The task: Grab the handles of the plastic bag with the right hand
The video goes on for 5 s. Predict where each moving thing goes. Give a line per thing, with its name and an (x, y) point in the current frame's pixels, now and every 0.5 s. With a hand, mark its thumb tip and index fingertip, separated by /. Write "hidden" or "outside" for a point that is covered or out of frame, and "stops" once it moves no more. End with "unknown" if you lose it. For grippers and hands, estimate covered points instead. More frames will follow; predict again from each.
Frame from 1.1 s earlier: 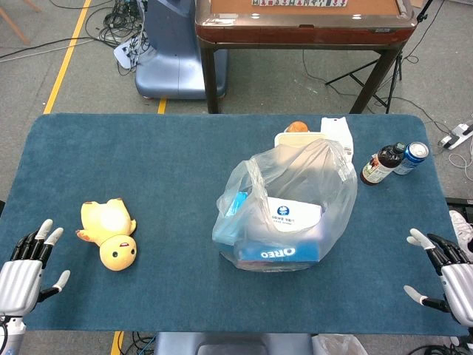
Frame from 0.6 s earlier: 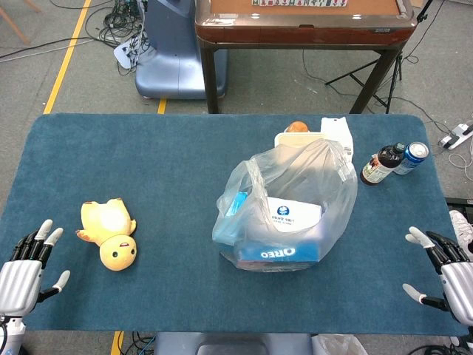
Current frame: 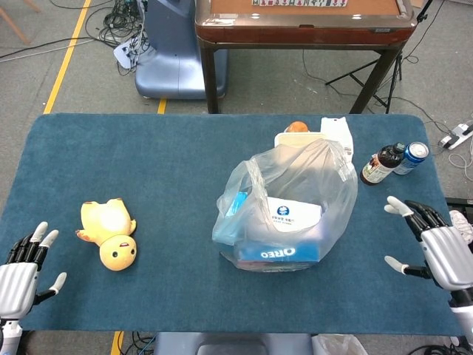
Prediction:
translucent plastic bag with groceries: (285, 209) (284, 208) (283, 208) (276, 209) (274, 214) (274, 214) (276, 215) (274, 214) (275, 216) (277, 219) (273, 220)
left robot hand: (64, 274)/(57, 231) (63, 274)/(55, 231) (63, 273)/(55, 231) (61, 274)/(52, 231) (57, 276)/(47, 233) (59, 275)/(50, 231) (60, 274)/(51, 231) (59, 275)/(50, 231) (57, 276)/(47, 233) (56, 276)/(47, 234) (54, 278)/(44, 235)
right robot hand: (386, 258)/(389, 198) (364, 233)/(362, 173) (337, 225)/(332, 170) (311, 232)/(299, 172) (297, 248)/(279, 203) (313, 238)/(287, 200) (317, 225)/(290, 185) (302, 218)/(276, 186) (309, 229)/(281, 198) (321, 246)/(290, 212) (303, 254)/(268, 212)

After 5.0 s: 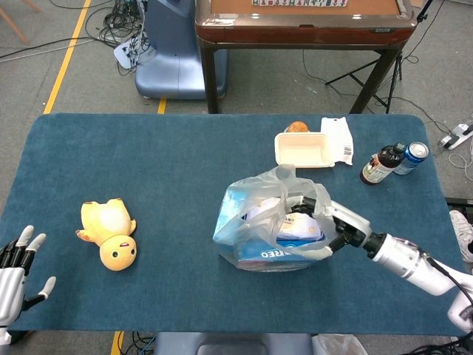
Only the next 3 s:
translucent plastic bag with groceries: (273, 220) (271, 221) (269, 223) (266, 224) (267, 223) (270, 218) (275, 204)
right robot hand: (303, 254)/(268, 212) (272, 248)/(239, 211) (261, 243)/(224, 206) (251, 237)/(213, 207) (261, 218)/(226, 205) (282, 194)/(257, 194) (285, 154)/(285, 176)

